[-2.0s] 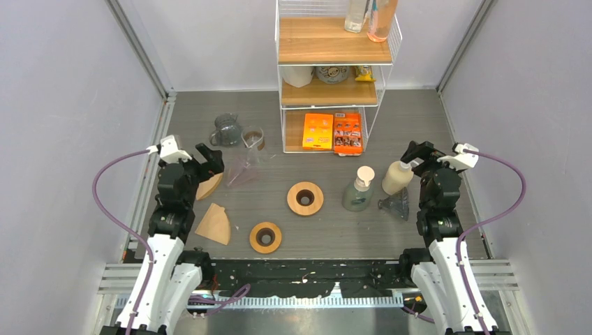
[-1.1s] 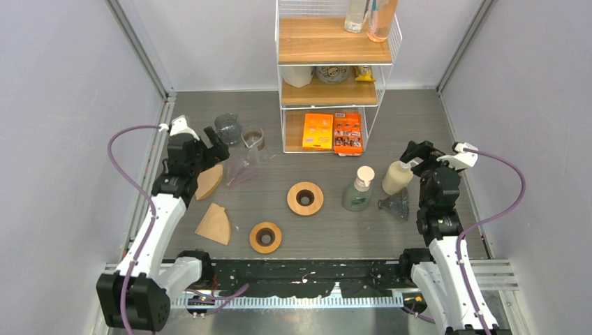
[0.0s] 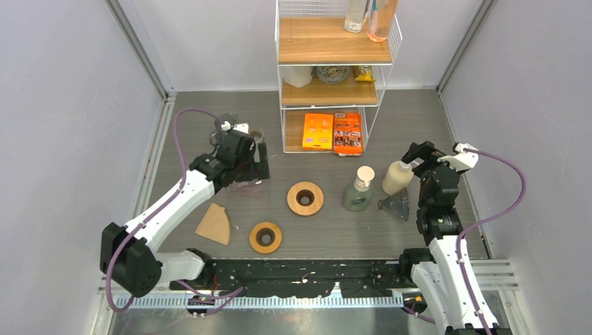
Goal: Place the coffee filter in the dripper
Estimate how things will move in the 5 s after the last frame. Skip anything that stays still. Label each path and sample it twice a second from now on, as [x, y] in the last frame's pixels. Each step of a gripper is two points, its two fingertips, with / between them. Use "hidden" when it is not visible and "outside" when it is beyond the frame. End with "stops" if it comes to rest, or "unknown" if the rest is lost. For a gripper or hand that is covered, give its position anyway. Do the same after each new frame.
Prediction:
wooden ring holder: [265, 238] [265, 238] [265, 238] [268, 237] [263, 206] [251, 145] [250, 120] [251, 129] [253, 134] stops
robot's left gripper: [239, 174]/[266, 172] [236, 223]/[262, 223] [246, 234]/[269, 235] [253, 236]/[263, 237] [262, 219]/[271, 220] [243, 152]/[251, 151] [235, 121]/[243, 120] [239, 131]/[247, 129] [241, 136]/[249, 135] [237, 138]/[253, 135] [227, 139]/[253, 134]
robot's right gripper: [414, 144]/[438, 158] [413, 145]/[437, 159] [423, 147]/[445, 166] [422, 149]/[445, 168] [422, 148]/[444, 167] [421, 150]/[443, 168] [422, 150]/[445, 168] [419, 150]/[442, 168] [415, 150]/[439, 167] stops

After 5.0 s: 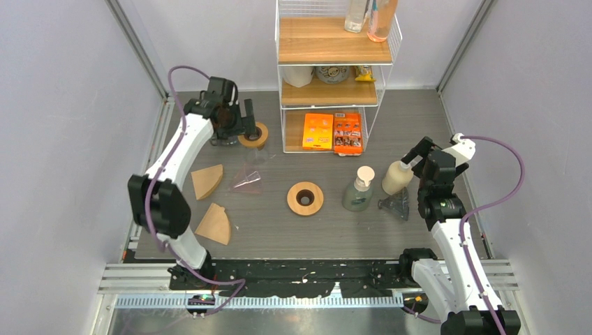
clear pink cone dripper: [247, 180] [245, 178] [244, 174] [248, 176] [254, 179] [257, 182] [251, 161] [246, 116] [251, 115] stops
robot's left gripper: [228, 137]/[254, 132] [227, 169]/[253, 162] [233, 169]/[254, 162] [236, 168]/[244, 166] [241, 170]/[243, 169] [242, 176]/[244, 176] [234, 156]/[236, 155] [229, 117]/[231, 116] [237, 111]/[239, 110] stops
robot's right gripper: [413, 150]/[437, 166] [412, 148]/[436, 164] [412, 148]/[436, 164] [409, 148]/[434, 163] [390, 138]/[417, 146] [340, 151]/[365, 144] [306, 163]/[326, 150] [302, 165]/[322, 153] [305, 163]/[326, 151] stops

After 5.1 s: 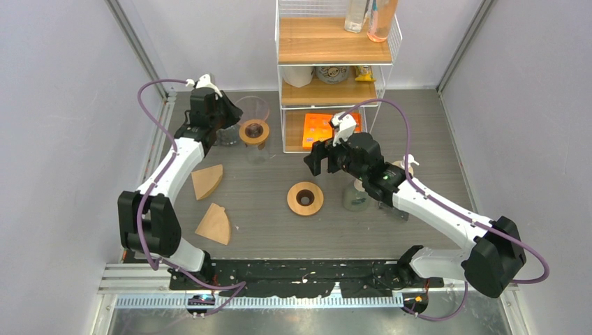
wooden ring holder: [254, 131] [255, 134] [255, 135] [254, 136] [253, 137] [249, 143] stops
clear pink cone dripper: [252, 114] [253, 117] [254, 121] [253, 124] [251, 126] [248, 131] stops
clear glass carafe: [257, 146] [258, 149] [258, 150] [258, 150] [257, 152] [253, 157] stops
robot's left gripper: [239, 112]/[241, 111] [240, 115]/[242, 114] [240, 117]/[242, 116] [241, 120]/[243, 119] [238, 122]/[240, 122] [235, 129]/[237, 128] [234, 131]/[236, 130] [234, 133]/[236, 132] stops
robot's right gripper: [305, 159]/[328, 149] [304, 159]/[327, 148] [304, 158]/[327, 148] [303, 160]/[326, 149] [285, 147]/[309, 137] [265, 137]/[291, 130] [252, 131]/[269, 127] [257, 129]/[261, 129] stops

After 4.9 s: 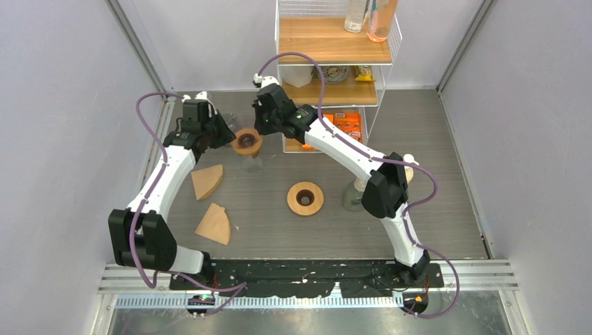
robot's left gripper: [232, 138]/[234, 137] [233, 135]/[234, 134] [233, 136]/[235, 135] [233, 134]/[235, 133] [235, 135]/[237, 134] [232, 142]/[239, 139] [230, 139]/[242, 135] [227, 134]/[244, 128] [219, 126]/[244, 119] [212, 139]/[238, 138] [223, 152]/[246, 153]
robot's right gripper: [257, 130]/[258, 130] [258, 130]/[259, 130] [258, 131]/[259, 130] [257, 128]/[259, 127] [258, 126]/[259, 126] [257, 131]/[258, 130] [256, 133]/[258, 132] [255, 138]/[260, 136] [247, 132]/[266, 124] [281, 134]/[306, 122] [326, 152]/[351, 144]

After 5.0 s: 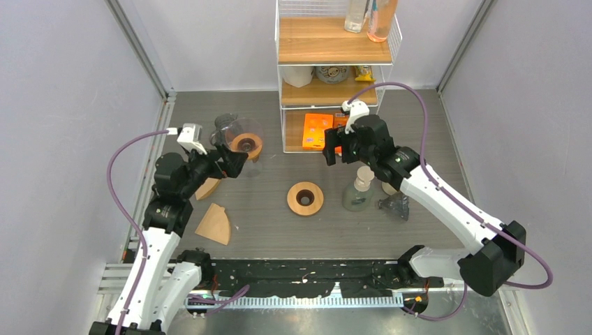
brown paper coffee filter: [214, 225] [214, 225] [214, 225] [220, 223] [226, 221] [234, 218] [247, 213] [265, 204] [267, 203] [269, 199] [270, 197]
robot's left gripper: [223, 151]/[246, 153] [211, 194]/[233, 183] [205, 228]/[228, 212] [210, 229]/[231, 217] [222, 226]/[240, 219] [233, 225]/[242, 221] [250, 213]/[255, 212] [269, 204]/[273, 205] [274, 203]/[277, 205] [275, 198]/[279, 200] [274, 195]/[279, 197]
robot's right gripper: [324, 152]/[350, 143] [323, 142]/[349, 135] [320, 147]/[345, 140] [322, 147]/[347, 140] [325, 147]/[350, 140] [325, 147]/[350, 141] [312, 157]/[332, 149] [279, 176]/[298, 171] [270, 183]/[281, 182] [267, 186]/[275, 186] [270, 187]/[271, 187]

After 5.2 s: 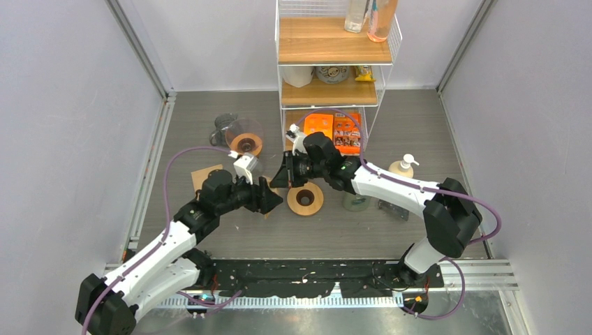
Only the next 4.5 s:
brown paper coffee filter: [270, 196] [285, 197] [304, 208] [305, 215] [306, 211] [306, 205] [306, 198] [303, 190] [302, 187] [302, 184]
robot's left gripper: [269, 192]/[283, 198] [256, 177]/[275, 191] [285, 178]/[288, 203] [300, 182]/[294, 212] [303, 198]/[300, 210] [301, 204]/[301, 204] [300, 200]/[300, 200] [295, 193]/[295, 194] stops
robot's right gripper: [271, 185]/[271, 185] [285, 177]/[285, 177] [301, 198]/[301, 197] [299, 205]/[299, 204] [298, 203]/[298, 202] [306, 191]/[312, 171] [320, 190]/[336, 170] stops

